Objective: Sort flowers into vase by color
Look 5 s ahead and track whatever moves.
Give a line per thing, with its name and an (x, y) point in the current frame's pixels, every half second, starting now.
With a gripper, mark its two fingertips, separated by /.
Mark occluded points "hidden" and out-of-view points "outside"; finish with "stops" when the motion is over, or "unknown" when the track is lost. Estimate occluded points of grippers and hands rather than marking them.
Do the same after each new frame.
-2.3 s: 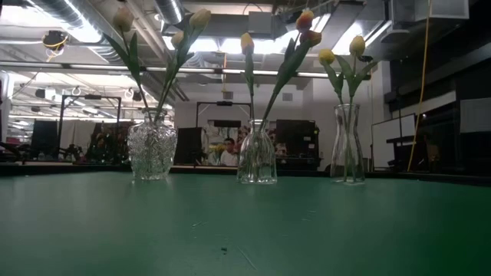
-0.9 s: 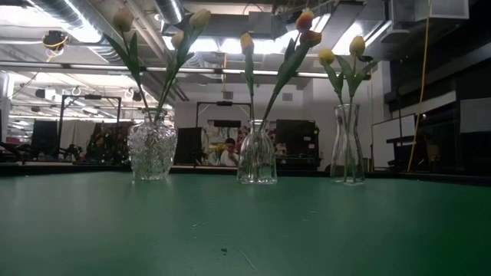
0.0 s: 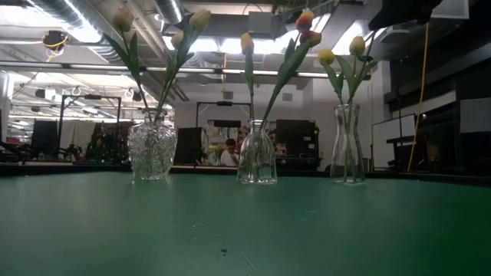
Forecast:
large yellow tulip: (378, 18) (368, 26) (357, 46) (347, 64) (338, 75) (338, 70) stops
robot's right gripper: (370, 17)/(370, 17) (363, 25)/(363, 25) (349, 49)/(349, 49) (343, 64)/(343, 65) (345, 55)/(347, 63) (370, 14)/(369, 27) outside outside outside/(400, 7) outside/(397, 15) (405, 21)/(390, 37)

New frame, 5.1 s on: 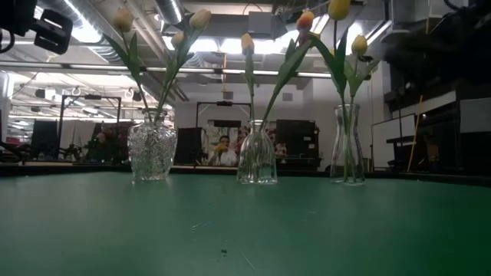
robot's right gripper: (398, 34)/(386, 49) (403, 49)/(390, 63) (435, 38)/(412, 54) (439, 35)/(415, 50) stops

